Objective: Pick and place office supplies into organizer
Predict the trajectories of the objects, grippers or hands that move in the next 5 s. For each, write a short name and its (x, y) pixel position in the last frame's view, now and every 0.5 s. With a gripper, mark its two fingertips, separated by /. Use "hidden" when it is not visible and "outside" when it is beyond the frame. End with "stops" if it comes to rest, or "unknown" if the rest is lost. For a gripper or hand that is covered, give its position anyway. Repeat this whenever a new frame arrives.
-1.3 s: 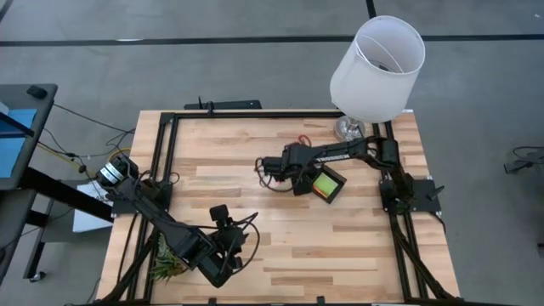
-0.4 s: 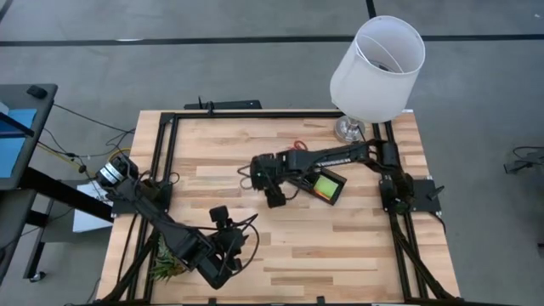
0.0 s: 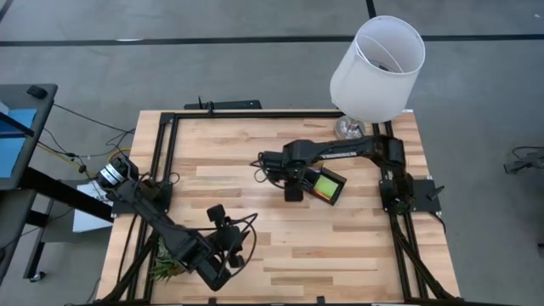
robot's left gripper: (245, 220)/(249, 230) (248, 206)/(255, 214) (271, 180)/(275, 187) (276, 177)/(280, 184) (280, 173)/(284, 180) (279, 172)/(283, 179) (279, 179)/(283, 185) (279, 180)/(283, 186) (279, 181)/(281, 183) (278, 183)/(279, 184) (307, 177)/(308, 179)
robot's right gripper: (289, 186)/(289, 178) (306, 205)/(305, 196) (333, 226)/(333, 214) (337, 216)/(341, 207) (329, 251)/(328, 242) (330, 254)/(328, 246) (328, 251)/(326, 244) (335, 259)/(333, 252) (336, 256)/(335, 249) (324, 252)/(325, 245) (314, 263)/(314, 256)

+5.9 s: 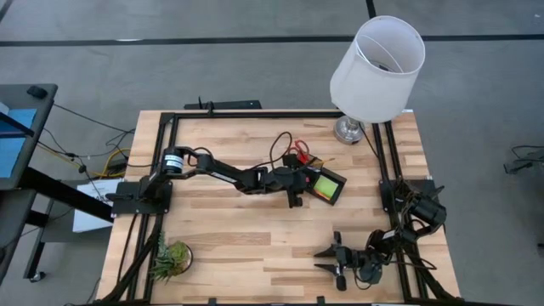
robot's left gripper: (312, 174)/(313, 181) (311, 180)/(312, 188) (246, 179)/(246, 189) (228, 202)/(226, 211) (213, 176)/(213, 185) (211, 184)/(210, 193) (215, 189)/(213, 198) stops
robot's right gripper: (315, 266)/(315, 258) (316, 267)/(316, 260) (340, 242)/(337, 233) (328, 215)/(326, 207) (329, 197)/(327, 190) (336, 197)/(334, 189) (335, 198)/(333, 190) (335, 197)/(333, 190) (335, 199)/(333, 192) (345, 199)/(342, 191) (341, 200)/(338, 192)

